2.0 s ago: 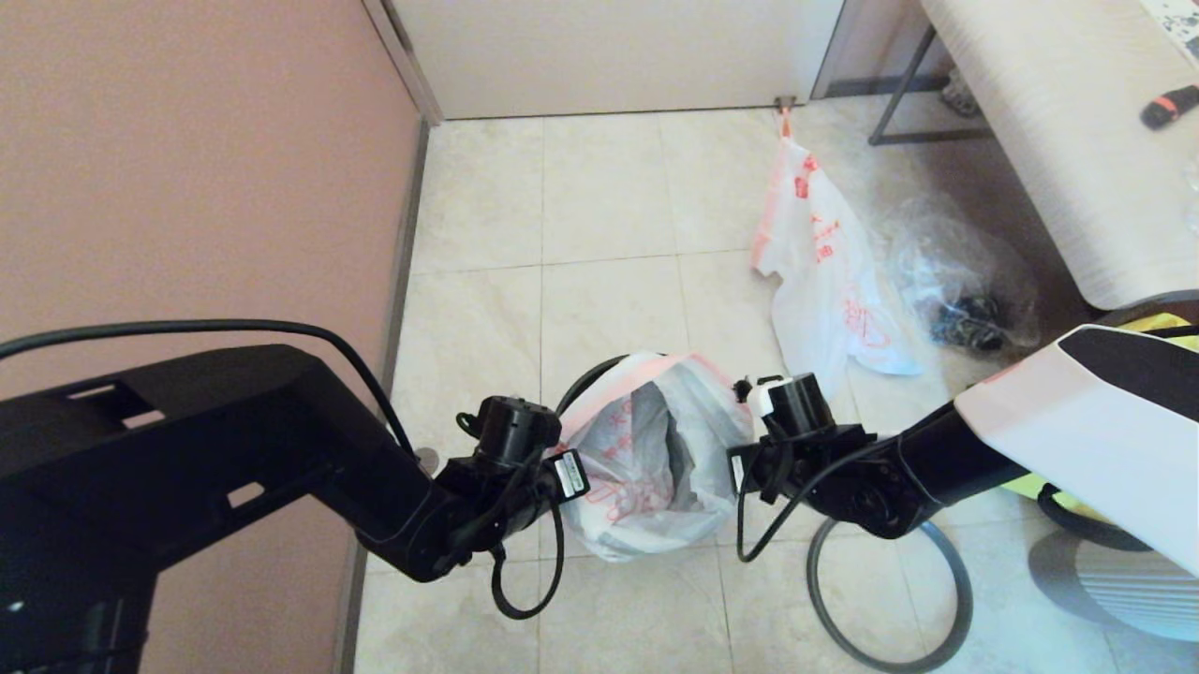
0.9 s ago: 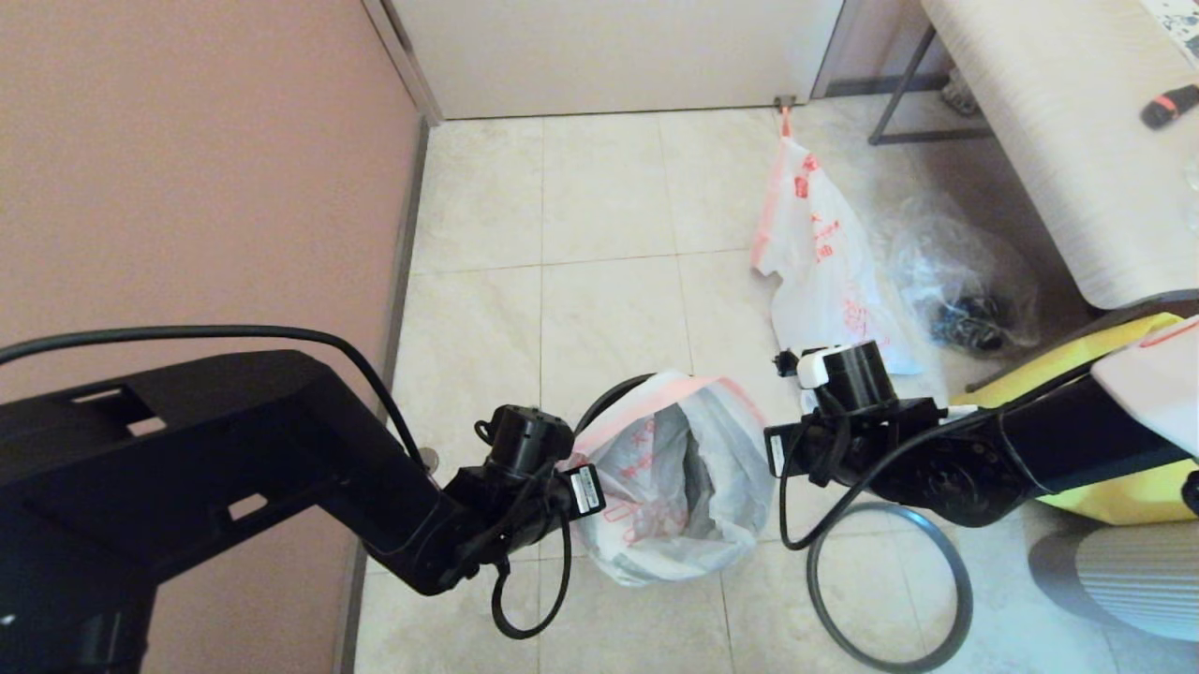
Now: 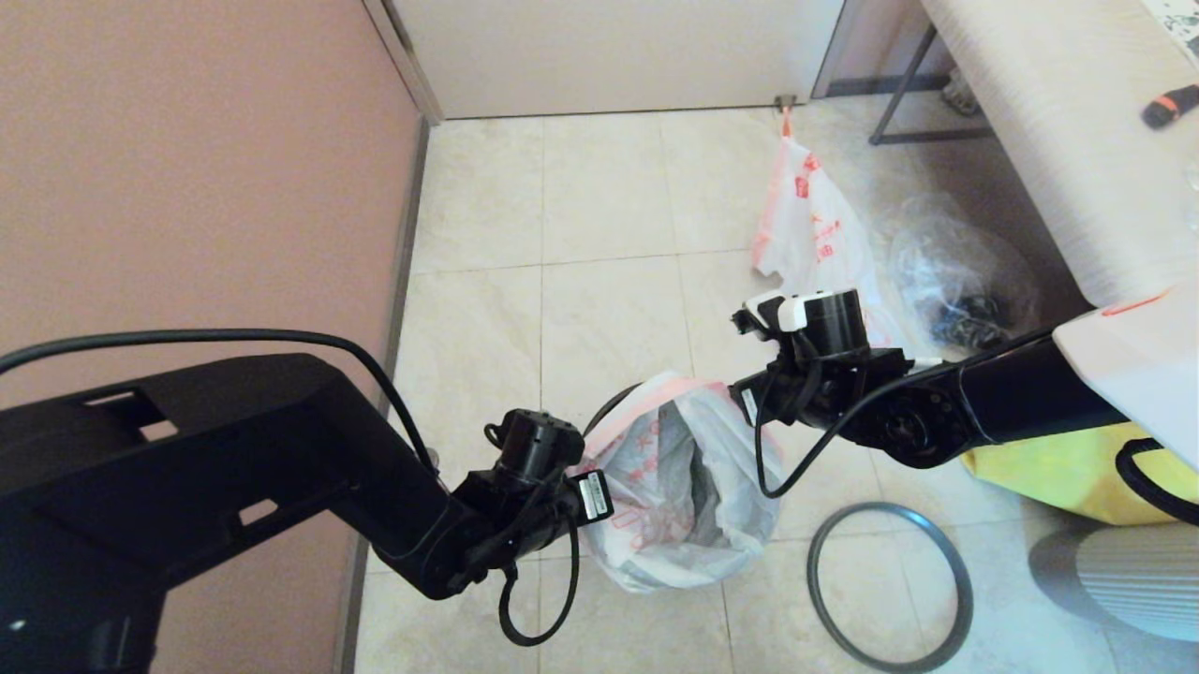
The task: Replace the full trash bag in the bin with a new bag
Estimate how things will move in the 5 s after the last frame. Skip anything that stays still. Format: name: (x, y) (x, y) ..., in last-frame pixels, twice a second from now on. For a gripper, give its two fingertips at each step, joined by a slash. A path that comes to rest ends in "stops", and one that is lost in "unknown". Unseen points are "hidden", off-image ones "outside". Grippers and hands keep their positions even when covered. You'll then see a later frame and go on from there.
round gray trash bin: (674, 477) (676, 477) (676, 477) (676, 477) (679, 477) (684, 476) (685, 483) (686, 488) (687, 490) (690, 491) (697, 494)
robot's right gripper: (734, 384)/(785, 364) (752, 391)/(819, 365) (738, 397)/(812, 366) (718, 392)/(770, 365) (743, 358)/(745, 357) (752, 337)/(753, 336) (736, 358)/(750, 351) (735, 383)/(782, 361) (743, 383)/(800, 359) (723, 414)/(724, 413) (670, 427)/(671, 427)

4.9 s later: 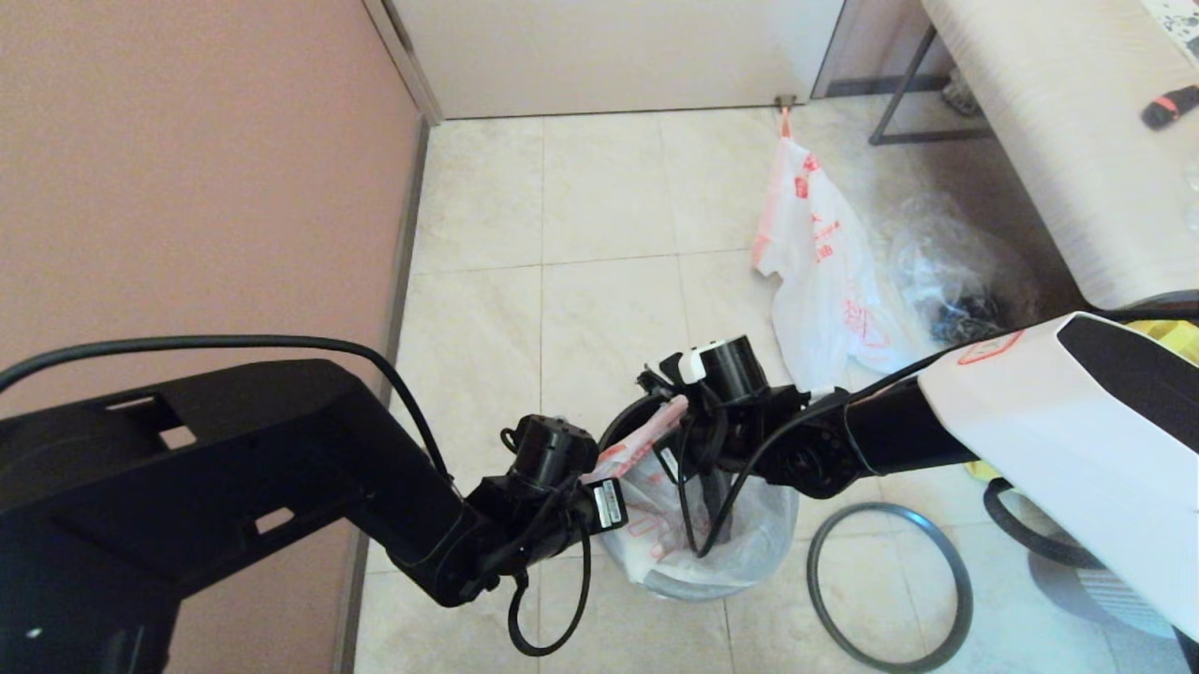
white plastic trash bag with red print: (695, 489) (699, 487) (697, 486) (701, 490) (702, 489) (699, 489) (696, 491) (690, 496) (676, 468) (668, 453) (666, 453)
round gray trash bin: (697, 494) (699, 494) (701, 495) (706, 502) (704, 499) (699, 494) (696, 495) (690, 498) (674, 472) (665, 459) (664, 459)
robot's left gripper: (606, 502)/(613, 500) (608, 502)/(615, 501) (610, 504)/(617, 502) (613, 513)/(620, 511) (611, 516)/(618, 515) (605, 514)/(613, 512) (602, 510)/(609, 508) (597, 505)/(604, 503) (588, 479)/(594, 477) (569, 473)/(591, 466) (564, 468)/(612, 457)
robot's right gripper: (674, 429)/(675, 428) (643, 421)/(644, 420) (631, 394)/(632, 394) (643, 378)/(645, 378) (682, 354)/(683, 354) (751, 361)/(752, 361) (789, 379)/(790, 379) (803, 414)/(804, 414) (826, 417)/(828, 417) (877, 414)/(878, 414) (869, 390)/(871, 389)

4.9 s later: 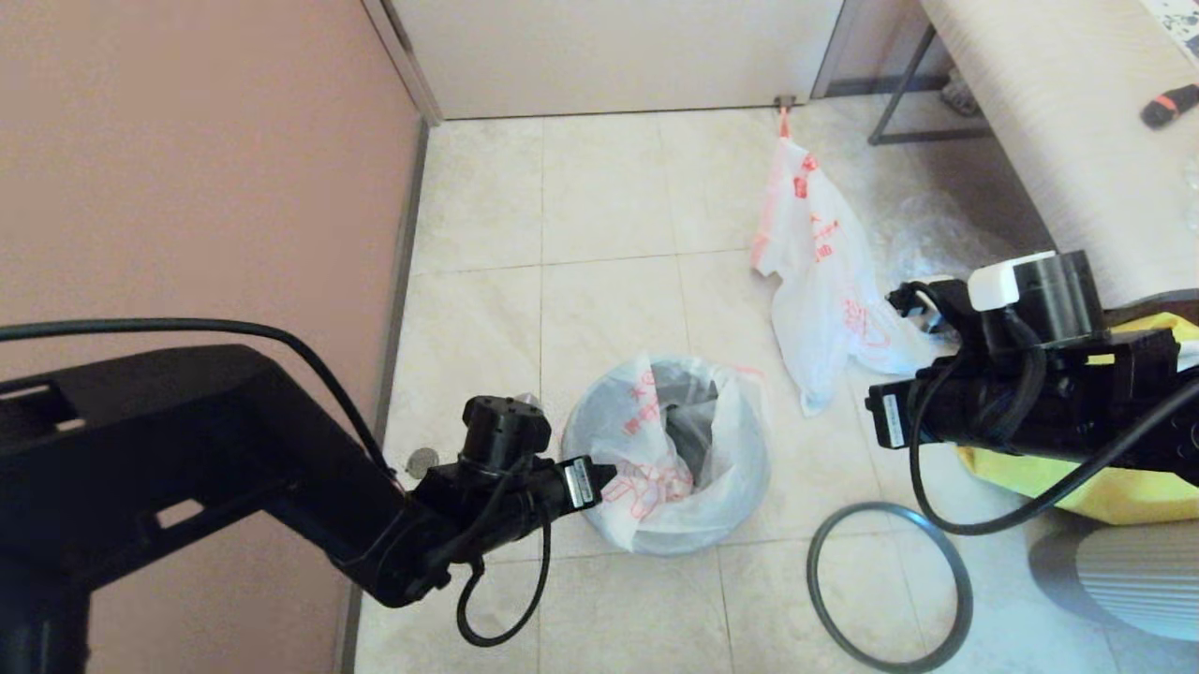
robot's left gripper: (568, 483)/(615, 471) (563, 420)/(564, 420) (513, 405)/(514, 405) (524, 383)/(525, 383) (532, 352)/(533, 351) (543, 360)/(545, 360) (559, 392)/(561, 392) (573, 420)/(574, 419) (579, 439)/(581, 439) (584, 443)/(585, 443) (589, 451)/(591, 451)
robot's right gripper: (876, 397)/(877, 397) (809, 353)/(811, 352) (709, 402)/(710, 402) (683, 449)/(684, 448) (678, 461)/(679, 460) (727, 483)/(728, 482) (946, 483)/(948, 483) (948, 516)/(953, 515) (898, 510)/(935, 498) (897, 522)/(932, 510) (929, 532)/(934, 530)

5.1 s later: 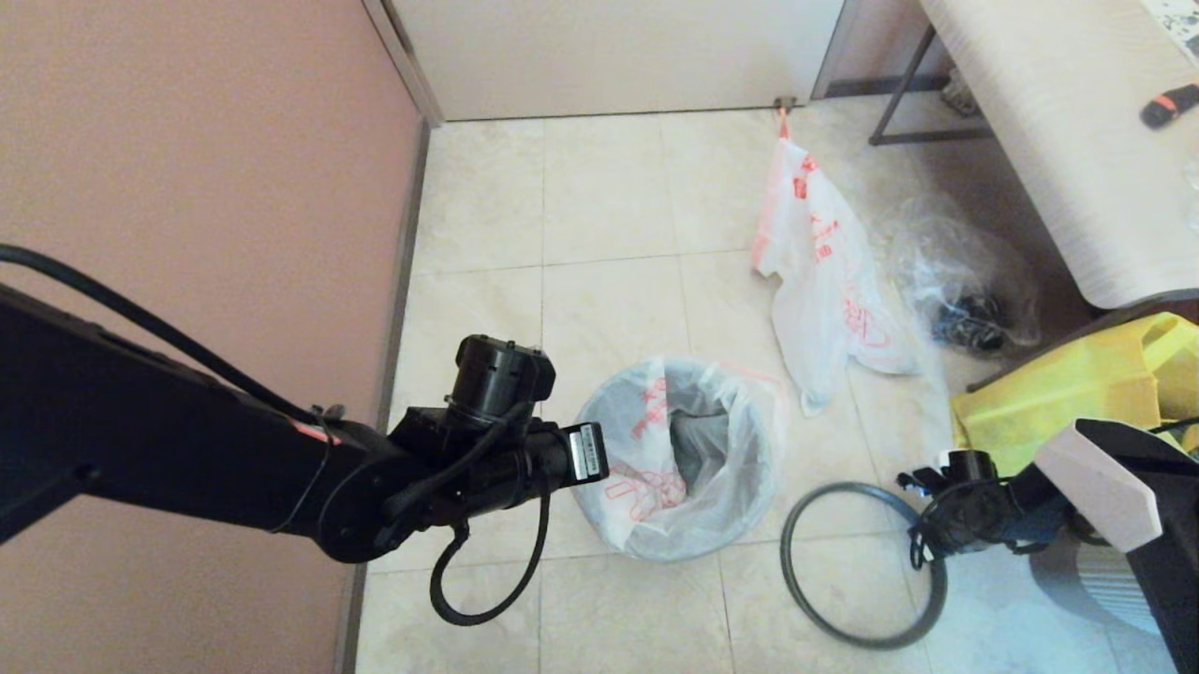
gray bin retaining ring: (864, 565) (913, 497) (860, 410) (795, 334) (661, 434) (657, 453) (671, 455) (671, 449) (668, 448) (665, 453) (670, 458)
robot's left gripper: (593, 451)/(594, 451) (599, 435)/(600, 435) (596, 429)/(598, 429) (553, 379)/(554, 379) (525, 353)/(527, 353) stops
robot's right gripper: (938, 540)/(943, 539) (995, 482)/(1001, 481) (1064, 337)/(1071, 335) (914, 314)/(921, 313) (769, 404)/(775, 403) (754, 431)/(759, 430) (766, 433)/(772, 432) (767, 425)/(772, 424) (760, 419)/(765, 418) stops

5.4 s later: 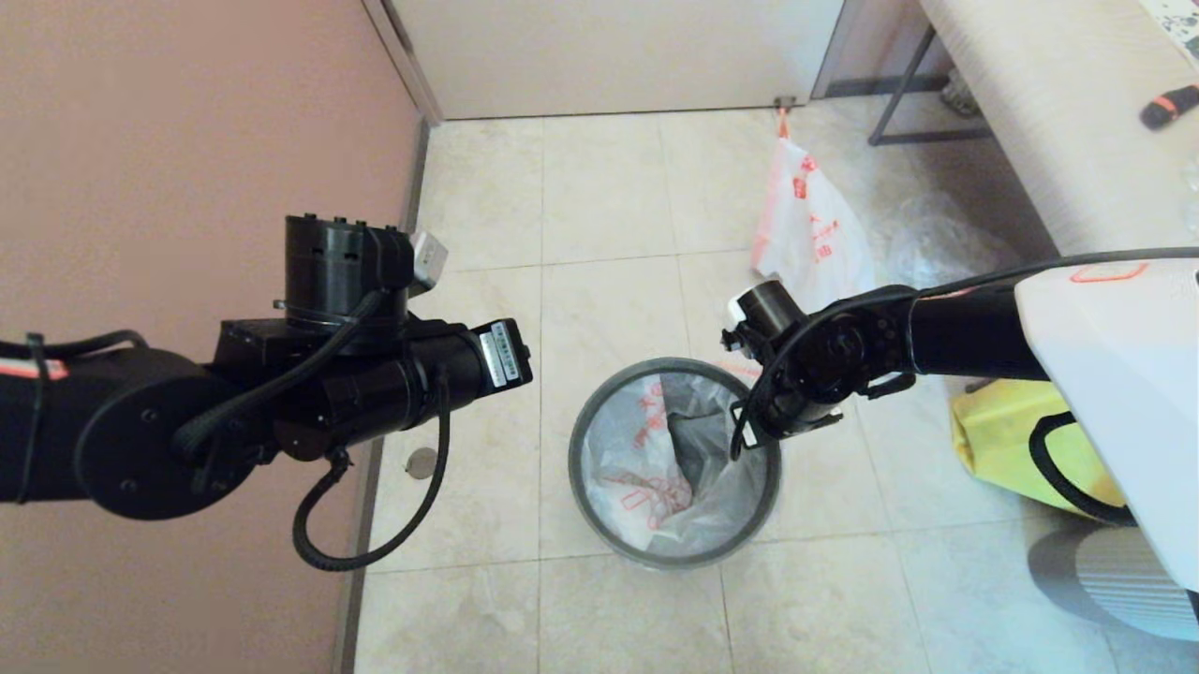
robot's left gripper: (524, 354)/(525, 353) (525, 355)/(526, 354) (526, 356)/(528, 356) (527, 358)/(528, 357) (526, 357)/(528, 356) (528, 359)/(529, 359) (528, 360)/(529, 360) (533, 369)/(535, 368) (574, 436)/(575, 435) (582, 468)/(583, 468) (589, 486)/(589, 486)
robot's right gripper: (768, 425)/(773, 423) (774, 430)/(780, 429) (760, 430)/(765, 428) (759, 430)/(764, 429) (771, 427)/(777, 425) (763, 420)/(768, 418) (753, 420)/(777, 413) (762, 427)/(812, 415) (761, 442)/(762, 442) (743, 449)/(744, 449) (748, 455)/(749, 455)

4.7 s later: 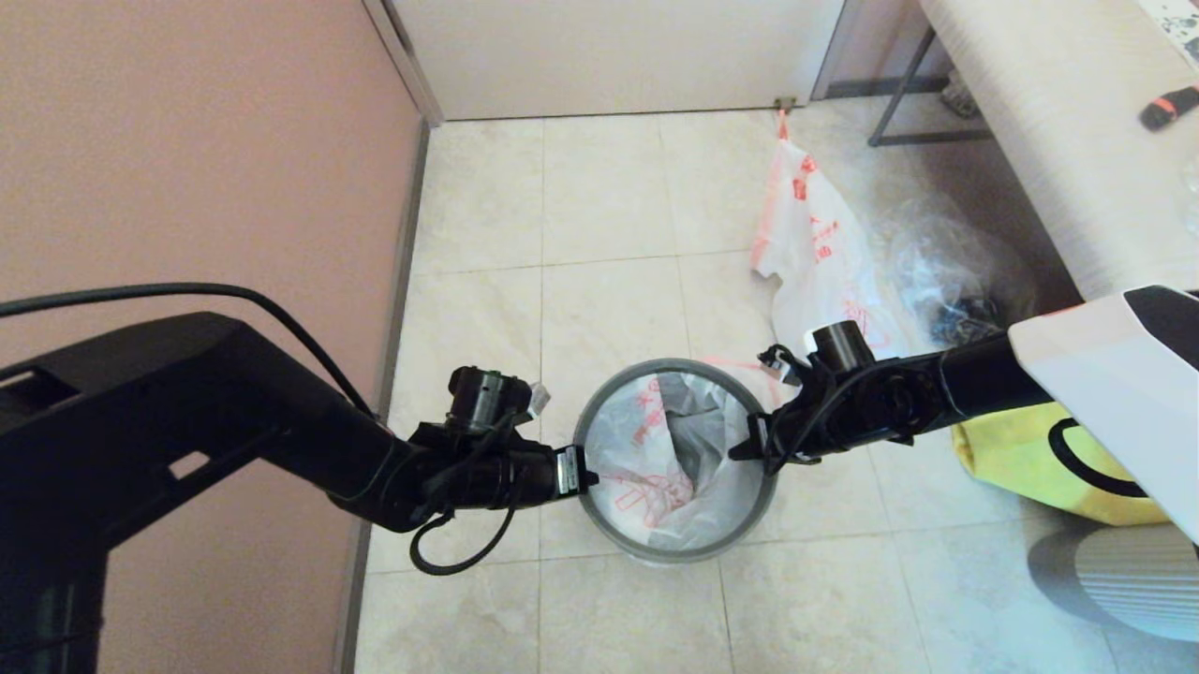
robot's left gripper: (589, 481)/(590, 481) (587, 481)/(588, 481) (545, 444)/(547, 444) (357, 498)/(359, 498) (58, 601)/(60, 601) outside outside outside outside stops
robot's right gripper: (745, 452)/(746, 452) (751, 453)/(752, 453) (802, 432)/(803, 432) (942, 470)/(944, 469) (1152, 522)/(1154, 523) outside outside outside outside outside outside

